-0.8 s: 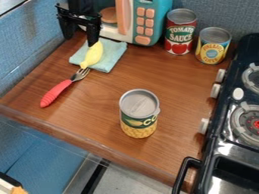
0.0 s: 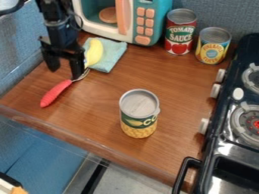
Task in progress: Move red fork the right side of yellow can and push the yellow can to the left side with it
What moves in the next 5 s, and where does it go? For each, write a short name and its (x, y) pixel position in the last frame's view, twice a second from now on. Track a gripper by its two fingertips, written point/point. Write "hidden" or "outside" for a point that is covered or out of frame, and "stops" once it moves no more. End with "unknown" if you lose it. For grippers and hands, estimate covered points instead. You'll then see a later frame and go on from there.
red-handled fork: (64, 87) (64, 87) (65, 87) (63, 90) (74, 85) (124, 84) (180, 105) (150, 125) (107, 124) (66, 117) (71, 114)
yellow corn can: (139, 113) (139, 113) (139, 113) (139, 113) (139, 113) (139, 113) (139, 113) (134, 112) (101, 102) (67, 92) (58, 89)
black robot gripper: (53, 70)/(76, 79) (49, 86)/(71, 95) (48, 96)/(64, 103) (46, 97)/(59, 103) (57, 91)/(72, 98) (105, 92)/(122, 101) (158, 115)/(178, 126) (132, 137)/(150, 147) (88, 134)/(104, 142) (45, 125)/(59, 132) (51, 120)/(65, 128)

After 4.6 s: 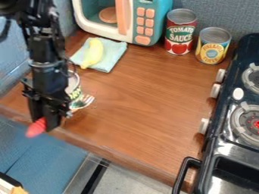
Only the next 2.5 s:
red-handled fork: (58, 116) (74, 113) (90, 110) (103, 108) (105, 107) (106, 107)
yellow corn can: (61, 90) (57, 89) (54, 87) (51, 86) stops
black robot gripper: (37, 123)/(51, 130) (54, 120)/(68, 128) (72, 117)/(86, 125) (85, 114)/(101, 123) (84, 115)/(106, 125) (83, 116)/(110, 127)

